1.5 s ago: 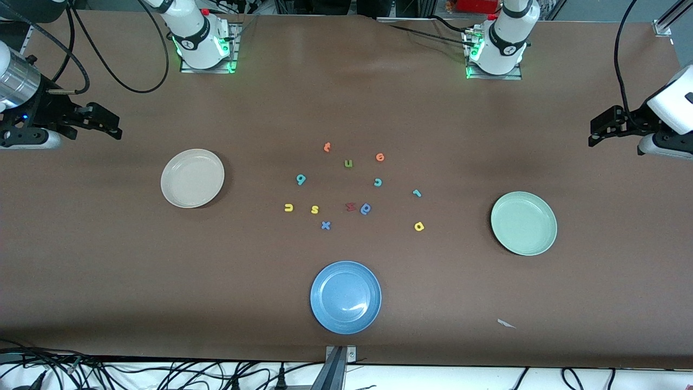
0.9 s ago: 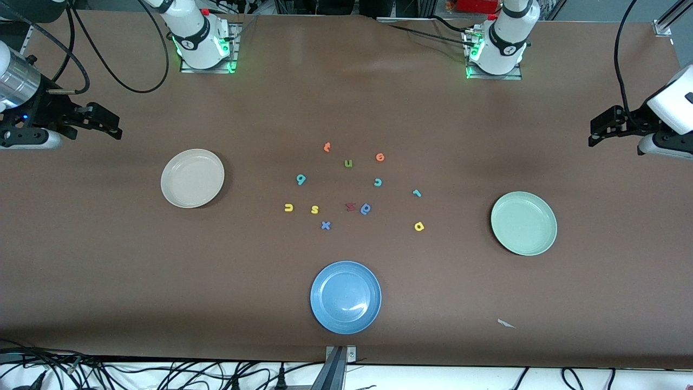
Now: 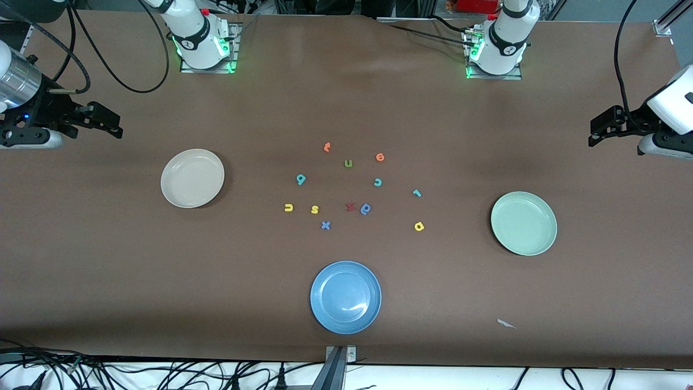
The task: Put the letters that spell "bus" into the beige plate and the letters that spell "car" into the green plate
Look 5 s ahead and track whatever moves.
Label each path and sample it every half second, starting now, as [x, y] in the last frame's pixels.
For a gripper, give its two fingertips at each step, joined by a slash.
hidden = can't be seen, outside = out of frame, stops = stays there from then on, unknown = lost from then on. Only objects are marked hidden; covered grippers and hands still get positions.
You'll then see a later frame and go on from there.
left gripper: [52, 134]/[75, 134] [52, 134]/[75, 134] [52, 134]/[75, 134] [52, 134]/[75, 134] [52, 134]/[75, 134] [52, 134]/[75, 134] [52, 134]/[75, 134] [54, 135]/[77, 135] [109, 148]/[131, 147] [224, 181]/[242, 183] [266, 195]/[280, 198]
right gripper: [637, 146]/[656, 149] [637, 146]/[656, 149] [637, 146]/[656, 149] [637, 146]/[656, 149] [637, 146]/[657, 149] [638, 145]/[658, 148] [639, 144]/[658, 147] [638, 144]/[658, 148] [622, 150]/[641, 154] [492, 192]/[509, 192] [459, 189]/[473, 186]

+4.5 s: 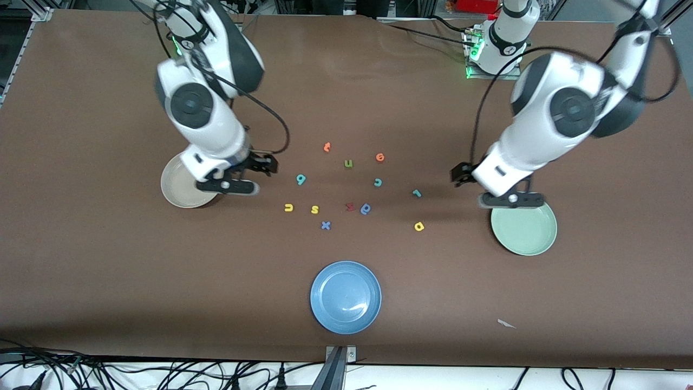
left gripper: [224, 181]/[241, 183] [266, 195]/[280, 198] [293, 205]/[306, 208] [301, 208]/[314, 212] [300, 211]/[312, 214] [285, 214]/[295, 216] [289, 211]/[298, 213] stops
right gripper: [493, 192]/[509, 192] [459, 189]/[474, 186] [438, 189]/[451, 184] [435, 191]/[446, 186] [432, 191]/[442, 185] [434, 192]/[442, 187] [435, 191]/[441, 187] [435, 191]/[441, 187] [438, 194]/[443, 190] [458, 212]/[463, 210] [502, 231]/[509, 232]

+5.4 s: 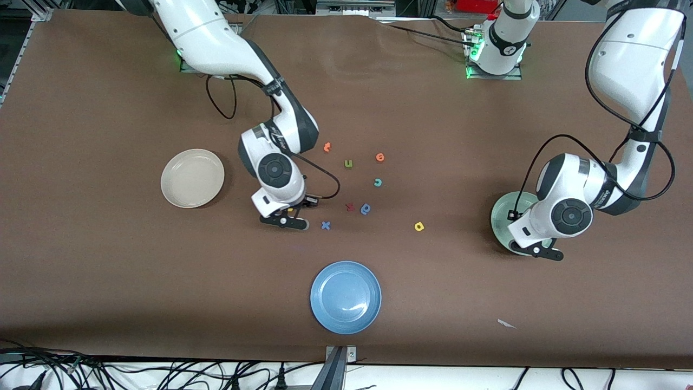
left gripper: [288, 210]/[295, 212] [219, 212]/[225, 212] [197, 199]/[204, 199] [202, 198]/[213, 199] [240, 203]/[252, 205] [267, 210]/[279, 211] [280, 212]/[288, 213] [267, 214]/[274, 215] [238, 213]/[245, 213] [187, 196]/[194, 195] [187, 188]/[196, 187]
right gripper: [523, 235]/[530, 237] [512, 241]/[523, 245] [459, 239]/[471, 238] [433, 235]/[444, 232] [428, 233]/[438, 230] [432, 233]/[439, 230] [434, 233]/[440, 230] [442, 236]/[448, 233] [461, 240]/[468, 240] [511, 244]/[518, 246] [519, 236]/[527, 238]

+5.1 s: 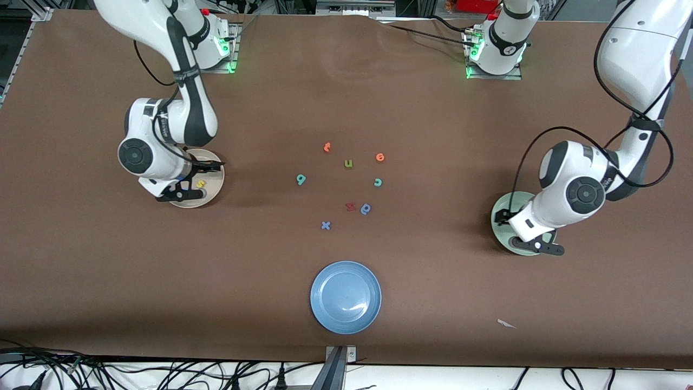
teal letter b: [301, 179] [301, 179] hidden hidden hidden hidden hidden hidden [183, 194] stops
left gripper: [187, 185]/[196, 184] [241, 181]/[252, 186] [275, 178]/[285, 184] [280, 180]/[290, 186] [279, 182]/[286, 186] [212, 196]/[219, 198] [196, 198]/[203, 199] [184, 198]/[192, 199] [165, 197]/[175, 198] [137, 186]/[154, 185] [106, 169]/[125, 168]
right gripper: [521, 234]/[530, 236] [452, 217]/[463, 218] [400, 195]/[412, 197] [377, 183]/[388, 186] [376, 182]/[385, 184] [375, 182]/[381, 184] [395, 192]/[402, 194] [418, 204]/[424, 206] [456, 217]/[463, 219] [522, 231]/[528, 234] [536, 235]/[545, 238]

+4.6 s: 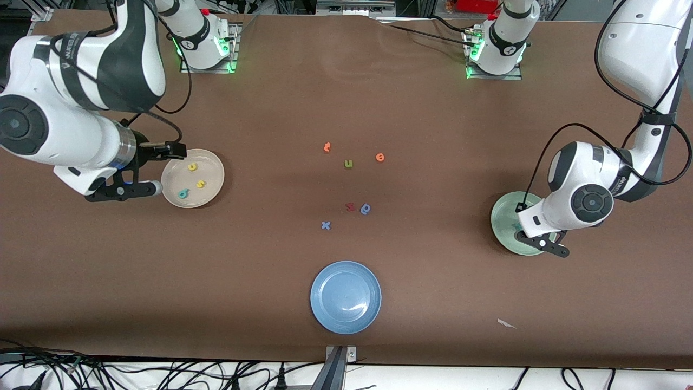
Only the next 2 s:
left gripper: [136, 182]/[154, 181] [101, 167]/[121, 166] [72, 146]/[93, 145] [58, 129]/[81, 129] [57, 132]/[80, 132]
right gripper: [528, 232]/[535, 235] [537, 236]/[547, 238] [567, 224]/[581, 225] [613, 181]/[632, 183] [630, 147]/[650, 151]

